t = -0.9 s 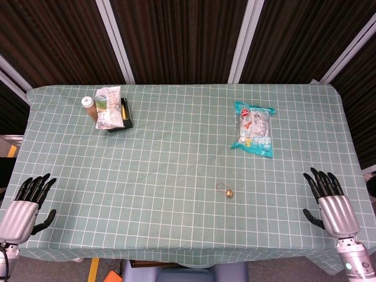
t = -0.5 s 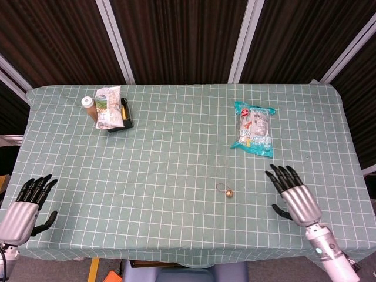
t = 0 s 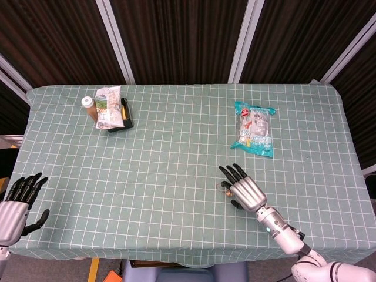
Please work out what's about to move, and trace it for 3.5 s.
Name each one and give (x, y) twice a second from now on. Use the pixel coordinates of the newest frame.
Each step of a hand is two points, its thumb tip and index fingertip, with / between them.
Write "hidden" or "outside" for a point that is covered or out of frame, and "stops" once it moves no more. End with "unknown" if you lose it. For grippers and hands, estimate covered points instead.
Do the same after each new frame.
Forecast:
small brass bell with cord loop: (229, 193) (229, 193) (229, 193) (228, 193) (220, 191) (219, 190) (214, 195) (216, 199)
left robot hand: (48, 210)/(47, 178) (45, 210)/(44, 178) (43, 210)/(41, 177) (41, 210)/(39, 177) (39, 209)/(36, 177) (38, 209)/(35, 177) (38, 210)/(36, 177) (40, 211)/(38, 178)
right robot hand: (232, 202)/(223, 185) (231, 197)/(226, 188) (231, 195)/(228, 189) (230, 195)/(227, 189) (222, 192)/(219, 187) (222, 191)/(220, 186) (217, 196)/(214, 192) (219, 200)/(216, 195)

